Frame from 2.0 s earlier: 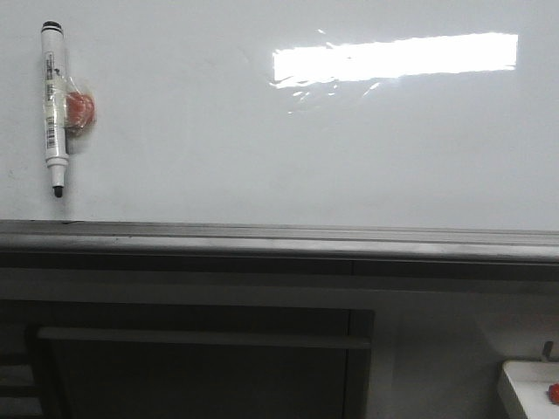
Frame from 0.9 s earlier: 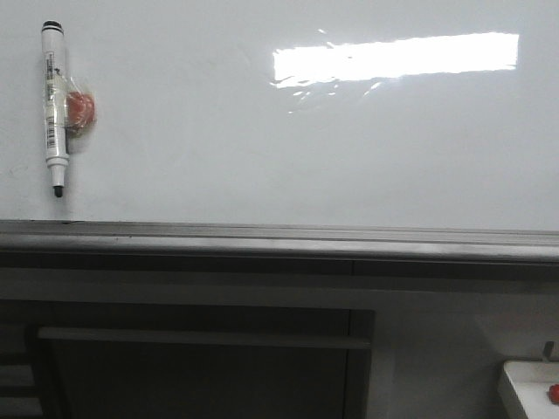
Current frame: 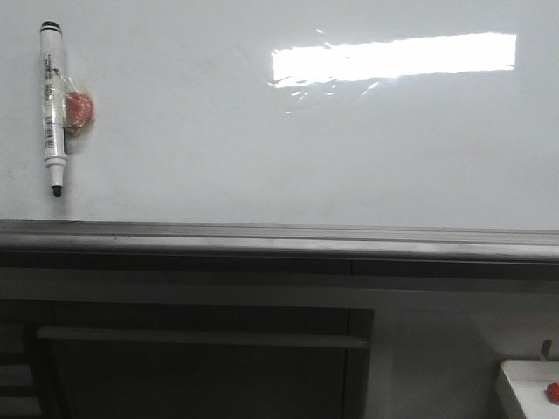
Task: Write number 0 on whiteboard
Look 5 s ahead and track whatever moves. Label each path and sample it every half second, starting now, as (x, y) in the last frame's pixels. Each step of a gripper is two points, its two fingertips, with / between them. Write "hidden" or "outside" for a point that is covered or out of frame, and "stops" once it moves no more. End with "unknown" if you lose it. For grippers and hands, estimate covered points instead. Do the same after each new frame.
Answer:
white marker with taped red magnet: (58, 108) (58, 108) (58, 108) (58, 108) (58, 108) (90, 90) (132, 79) (185, 92) (193, 105) (193, 106) (190, 99)
left gripper: outside outside outside (19, 73)/(0, 61) (96, 146)/(52, 122) (97, 137)/(82, 119) (119, 138)/(103, 121) (129, 171)/(121, 136) (130, 184)/(124, 145) (130, 183)/(124, 143) (130, 173)/(124, 134)
right gripper: outside outside outside outside outside outside outside outside (239, 35)/(284, 31) (235, 43)/(274, 39) (228, 55)/(258, 54)

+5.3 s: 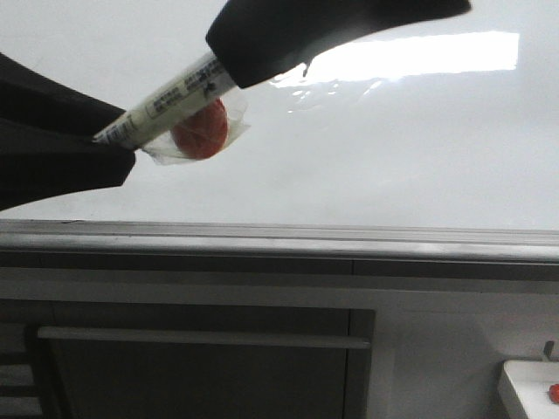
white marker with taped red magnet: (188, 94) (175, 59) (169, 111) (191, 69) (191, 57) (186, 52) (224, 21) (234, 51) (215, 93) (192, 85) (193, 82)
right gripper: (224, 63)/(249, 63) (210, 25)/(239, 26) (192, 82)/(221, 80) (215, 34)/(246, 37) (213, 21)/(244, 24) (205, 17)/(234, 19) (243, 4)/(270, 4) (257, 26)/(283, 26) (238, 60)/(264, 60) (211, 52)/(238, 52) (217, 39)/(243, 36)

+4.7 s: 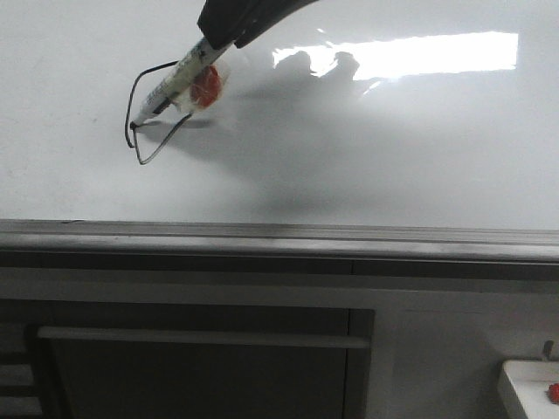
white marker with taped red magnet: (186, 72) (197, 89) (163, 80) (136, 66) (124, 47) (101, 39) (29, 109) (47, 105) stops
left gripper: outside outside (114, 135)/(79, 74) (135, 147)/(111, 79) (123, 130)/(93, 90) (109, 110)/(75, 80) (46, 161)/(30, 108) (70, 157)/(64, 102) (66, 125)/(38, 63) (0, 87)/(3, 24) outside
right gripper: (206, 37)/(233, 37) (224, 41)/(249, 35) (193, 26)/(217, 20) (166, 14)/(188, 4) (166, 0)/(184, 0) outside outside outside outside outside outside

